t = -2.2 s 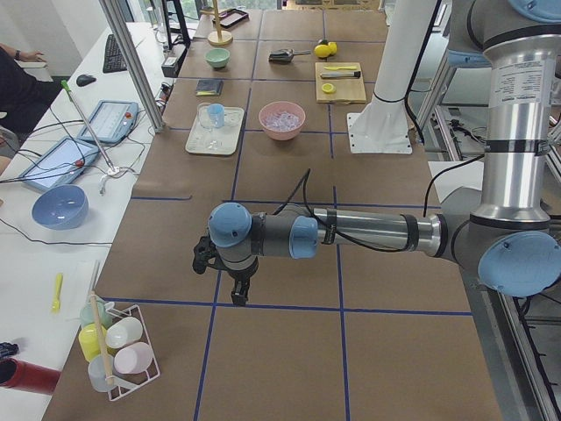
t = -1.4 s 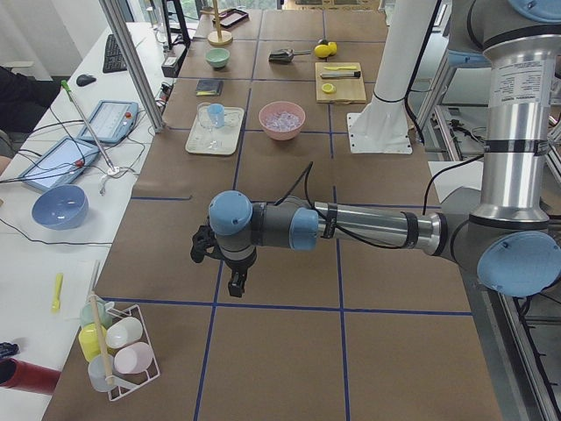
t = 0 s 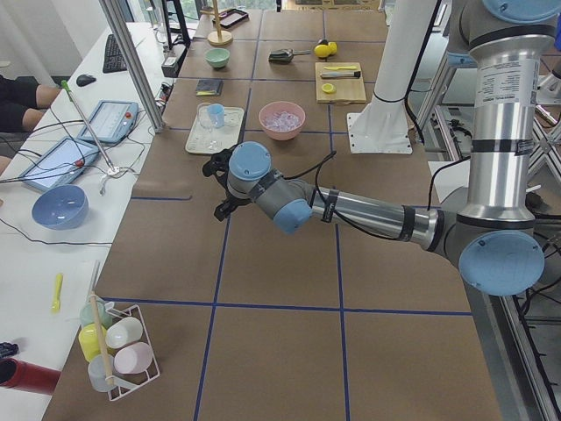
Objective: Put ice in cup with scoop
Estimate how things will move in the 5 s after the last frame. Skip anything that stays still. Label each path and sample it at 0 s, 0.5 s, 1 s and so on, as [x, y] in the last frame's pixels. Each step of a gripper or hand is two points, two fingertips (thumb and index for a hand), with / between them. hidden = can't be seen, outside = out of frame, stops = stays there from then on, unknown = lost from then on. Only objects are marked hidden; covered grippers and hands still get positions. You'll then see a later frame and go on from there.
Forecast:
metal scoop: [285, 56] [285, 56] [285, 56] [285, 56] [285, 56] [285, 56] [283, 54] [281, 50] [279, 46] [273, 38] [266, 31]
robot's left gripper: [230, 204]/[253, 187] [242, 191]/[265, 180] [242, 180]/[265, 171] [240, 173]/[264, 165] [242, 170]/[265, 162] [242, 170]/[265, 162] [242, 168]/[266, 160] [242, 167]/[266, 159] [243, 165]/[266, 158] [243, 162]/[267, 156] [245, 159]/[269, 153]
robot's right gripper: [281, 19]/[282, 14] [286, 31]/[288, 27] [290, 46]/[292, 40] [298, 54]/[300, 46] [301, 59]/[303, 51] [302, 61]/[303, 53] [302, 60]/[303, 56] [301, 58]/[302, 56] [295, 49]/[296, 47] [289, 39]/[289, 37] [284, 33]/[282, 31]

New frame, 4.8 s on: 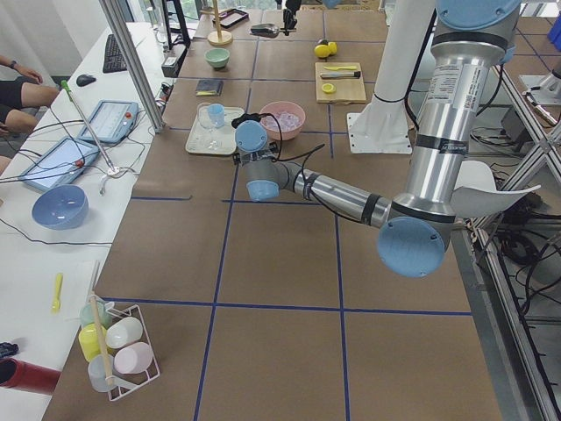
metal scoop: [268, 31] [264, 32] [260, 34] [266, 40] [275, 48] [278, 52] [280, 57] [281, 62] [283, 68] [281, 75] [280, 82]
human hand: [37, 75]/[41, 82] [47, 80]/[50, 86] [56, 84]/[59, 89] [59, 85]/[60, 92] [60, 86]/[58, 93] [64, 79]/[64, 86] [69, 75]/[70, 81] [73, 71]/[74, 76] [78, 67]/[79, 72] stops
robot's left gripper: [244, 161]/[268, 154] [245, 158]/[270, 151] [248, 155]/[272, 149] [257, 144]/[279, 140] [265, 136]/[286, 133] [275, 134]/[295, 131] [272, 140]/[293, 138] stops
robot's right gripper: [287, 36]/[286, 34] [277, 30]/[274, 27] [270, 29]/[267, 27] [284, 34]/[281, 32] [289, 34]/[285, 33] [289, 37]/[285, 36] [290, 39]/[286, 37] [292, 39]/[288, 38] [292, 46]/[287, 45] [287, 52]/[283, 52] [285, 57]/[280, 57]

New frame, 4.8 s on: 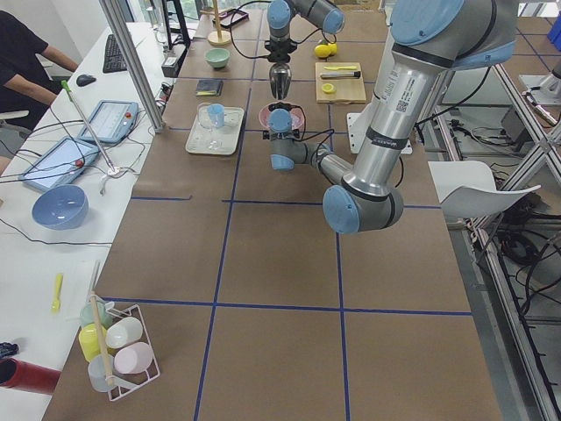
metal scoop: [280, 80] [280, 84] [281, 89] [282, 93] [283, 98] [283, 102] [283, 105] stops
human hand: [79, 66]/[80, 70] [75, 70]/[75, 75] [71, 74]/[71, 80] [67, 78]/[66, 85] stops
robot's right gripper: [285, 54]/[280, 54] [285, 59]/[280, 59] [281, 61]/[277, 61] [283, 64]/[278, 64] [285, 68]/[280, 68] [285, 72]/[280, 73] [285, 78]/[280, 79] [284, 85]/[279, 85] [285, 89]/[281, 89] [287, 95]/[283, 95] [286, 99]/[282, 98]

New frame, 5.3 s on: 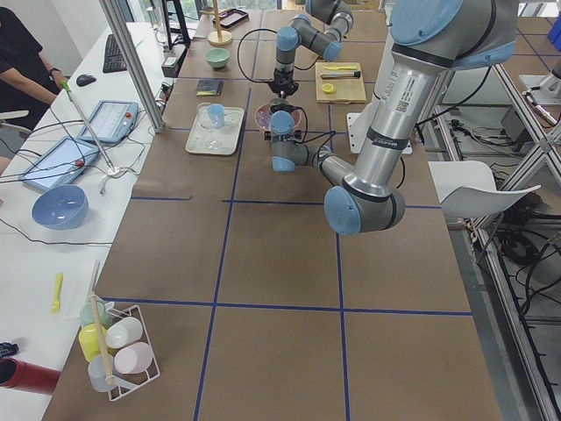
metal scoop: [280, 106] [269, 91] [257, 81] [245, 75] [234, 71] [229, 78] [228, 83] [227, 85] [226, 83] stops
robot's left gripper: [273, 138]/[293, 138] [273, 138]/[293, 138] [271, 138]/[291, 137] [256, 145]/[277, 144] [226, 160]/[249, 157] [201, 172]/[223, 165] [191, 185]/[213, 175] stops
robot's right gripper: [284, 99]/[280, 98] [280, 88]/[275, 88] [268, 69]/[264, 67] [259, 61]/[256, 60] [253, 63]/[250, 61] [250, 70]/[247, 68] [250, 74]/[247, 72] [246, 67]/[243, 65] [245, 61]/[241, 60] [244, 59]/[240, 57] [244, 55]/[240, 53]

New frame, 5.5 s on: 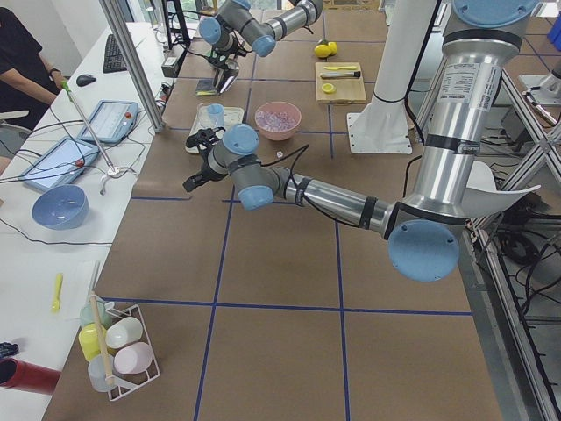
metal scoop: [225, 79] [229, 71] [234, 64] [238, 51] [241, 33] [248, 29] [255, 29] [262, 35] [269, 43] [275, 51] [279, 56]
robot's left gripper: [189, 188]/[212, 177] [188, 188]/[210, 176] [185, 196]/[207, 183] [189, 220]/[210, 204] [209, 247]/[224, 227] [212, 252]/[226, 229] [217, 266]/[230, 241] [224, 281]/[237, 254] stops
robot's right gripper: [243, 53]/[239, 51] [245, 52]/[241, 50] [251, 50]/[247, 48] [254, 44]/[251, 42] [259, 32]/[257, 30] [269, 24]/[267, 21] [277, 32]/[277, 30] [281, 36]/[281, 34] [289, 44]/[289, 42] [296, 54]/[296, 52] [299, 58]/[299, 56]

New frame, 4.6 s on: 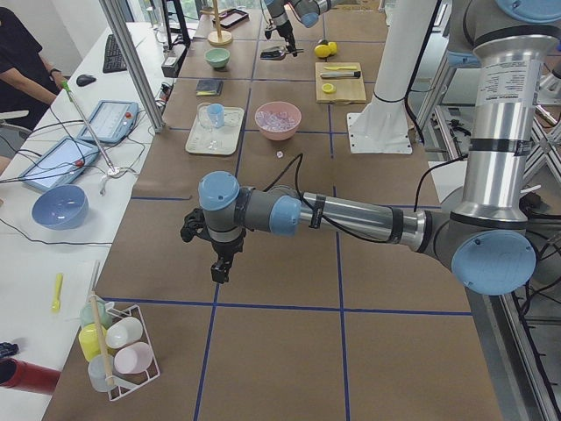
robot's left gripper: [225, 279]/[239, 252] [225, 279]/[238, 252] [225, 278]/[238, 251] [223, 277]/[237, 250] [219, 272]/[234, 246] [213, 275]/[228, 247] [221, 295]/[233, 264] [231, 311]/[241, 279] [233, 313]/[242, 281] [233, 311]/[242, 279] [234, 309]/[240, 277]
robot's right gripper: [297, 56]/[297, 54] [299, 58]/[300, 56] [301, 61]/[301, 58] [299, 61]/[299, 54] [279, 40]/[280, 33] [272, 15]/[272, 8] [278, 5]/outside [279, 4]/outside [285, 5]/outside stops

